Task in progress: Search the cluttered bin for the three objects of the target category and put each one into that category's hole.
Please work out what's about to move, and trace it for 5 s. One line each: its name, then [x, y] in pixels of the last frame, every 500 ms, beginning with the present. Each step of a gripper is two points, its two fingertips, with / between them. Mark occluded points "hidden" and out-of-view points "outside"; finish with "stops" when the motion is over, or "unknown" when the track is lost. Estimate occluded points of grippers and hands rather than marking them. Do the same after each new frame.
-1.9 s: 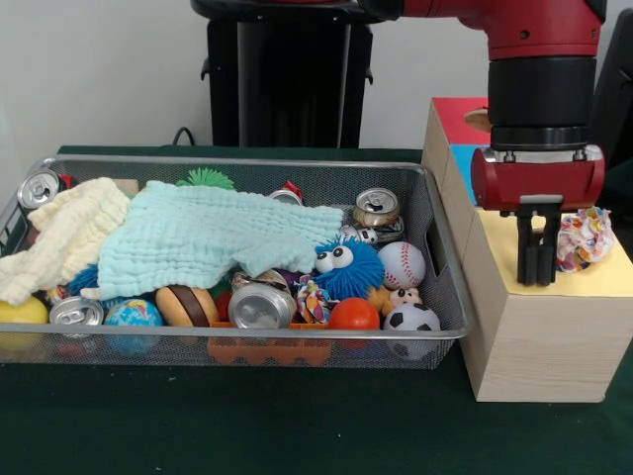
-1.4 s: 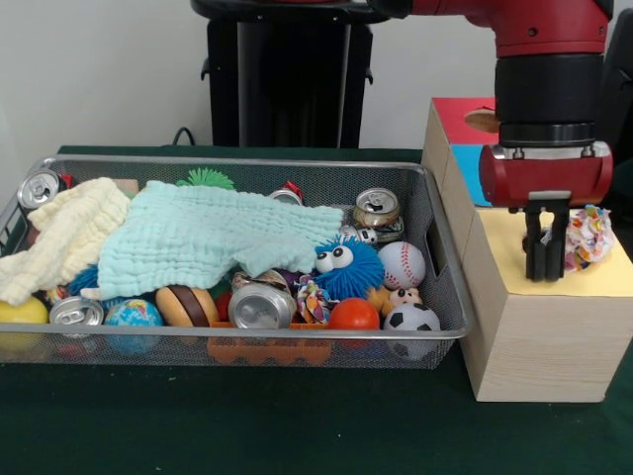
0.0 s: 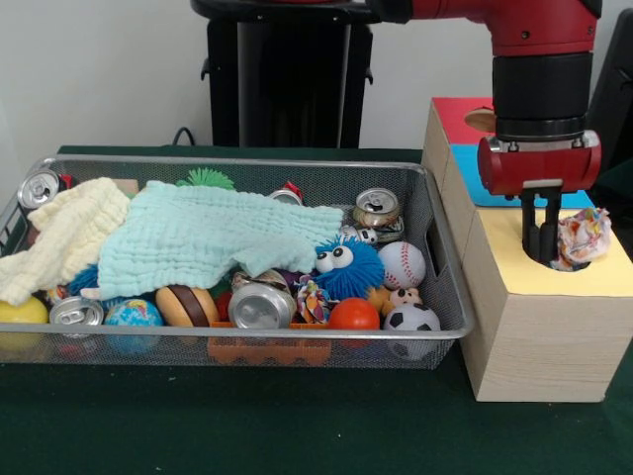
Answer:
gripper: [533, 258]/[533, 258] [535, 285]/[535, 285] [543, 308]/[543, 308] [548, 304]/[548, 304] [548, 229]/[548, 229] [563, 141]/[563, 141] [573, 115]/[573, 115] [523, 106]/[523, 106] [428, 115]/[428, 115] [369, 120]/[359, 120] [395, 124]/[353, 124]

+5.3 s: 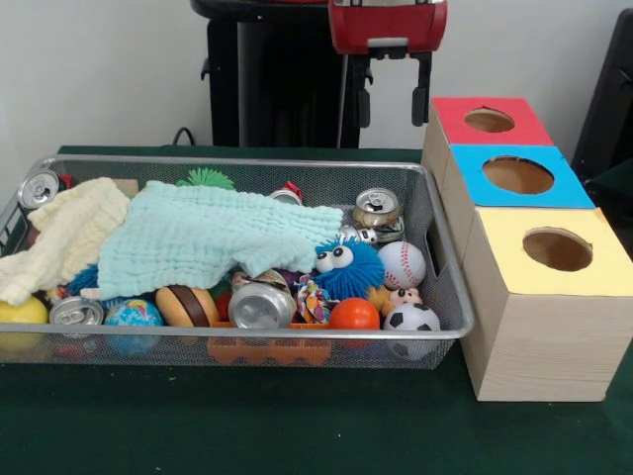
crushed silver can: [262, 301] [262, 301] [262, 301] [262, 301] [262, 301] [262, 301] [261, 301] [261, 301] [259, 301] [248, 299] [243, 299]
gripper: [405, 124]/[364, 125] [408, 131]/[366, 132] [406, 161]/[361, 163] [397, 203]/[351, 206] [363, 254]/[320, 258] [355, 294]/[314, 299] [367, 310]/[328, 316] [367, 309]/[329, 317] [360, 309]/[321, 318] [327, 301]/[289, 310] [326, 300]/[288, 310]

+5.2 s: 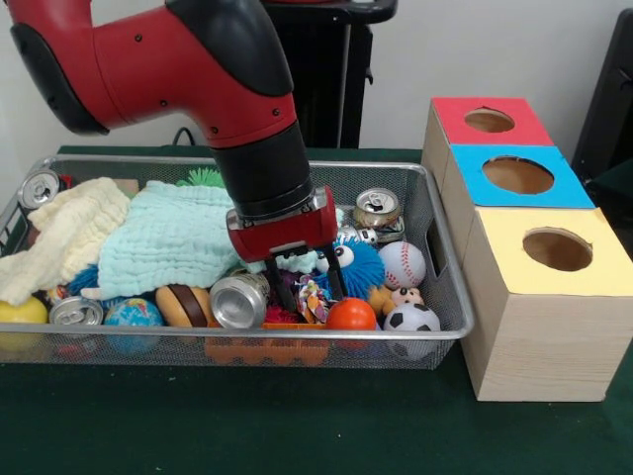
gripper: [331, 302]/[293, 311] [340, 302]/[303, 313] [352, 307]/[323, 315] [337, 318]/[337, 318] [337, 318]/[337, 318] [334, 270]/[334, 270] [333, 170]/[333, 170] [351, 111]/[351, 111] [401, 92]/[360, 101] [401, 92]/[361, 101] [398, 112]/[358, 121]

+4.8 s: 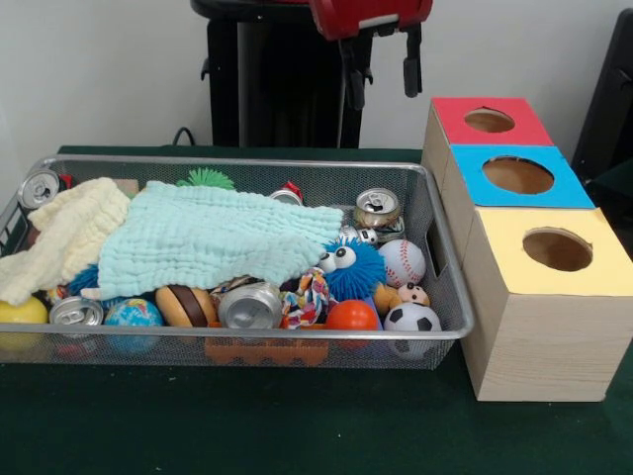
gripper: [401, 97]/[361, 106] [391, 136]/[352, 146] [382, 166]/[345, 175] [375, 186]/[340, 196] [377, 210]/[343, 220] [372, 249]/[333, 259] [355, 280]/[315, 290] [349, 297]/[311, 307] [353, 301]/[315, 311] [359, 289]/[322, 300] [330, 274]/[294, 287]

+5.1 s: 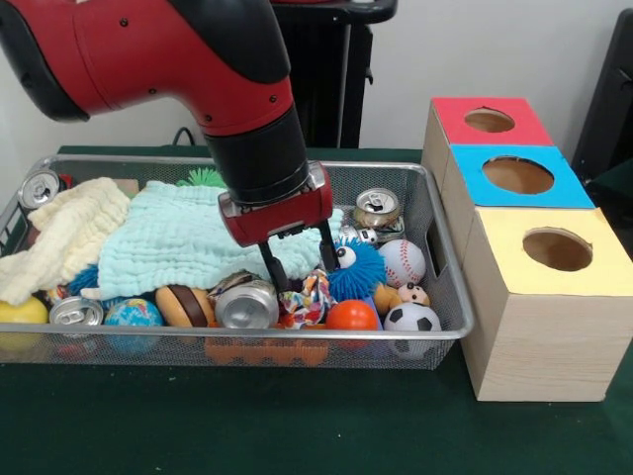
crushed silver can: [245, 303] [240, 304] [240, 304] [230, 305] stops
gripper: [327, 274]/[291, 288] [315, 280]/[277, 295] [314, 281]/[276, 295] [309, 289]/[272, 303] [310, 303]/[273, 317] [304, 311]/[292, 316] [300, 314]/[300, 314] [300, 314]/[300, 314] [291, 310]/[291, 310] [284, 285]/[284, 285] [299, 272]/[289, 276]

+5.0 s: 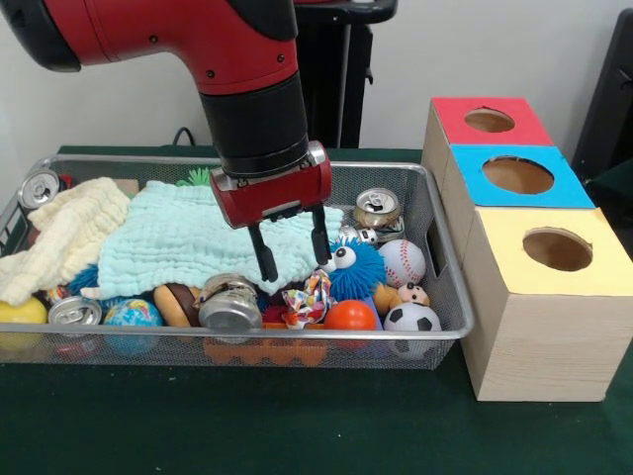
gripper: [303, 271]/[286, 277] [318, 264]/[279, 278] [321, 263]/[284, 277] [327, 269]/[292, 283] [325, 282]/[291, 295] [323, 295]/[288, 308] [317, 300]/[283, 312] [319, 302]/[291, 312] [304, 307]/[304, 307] [305, 307]/[305, 307] [309, 287]/[309, 287]

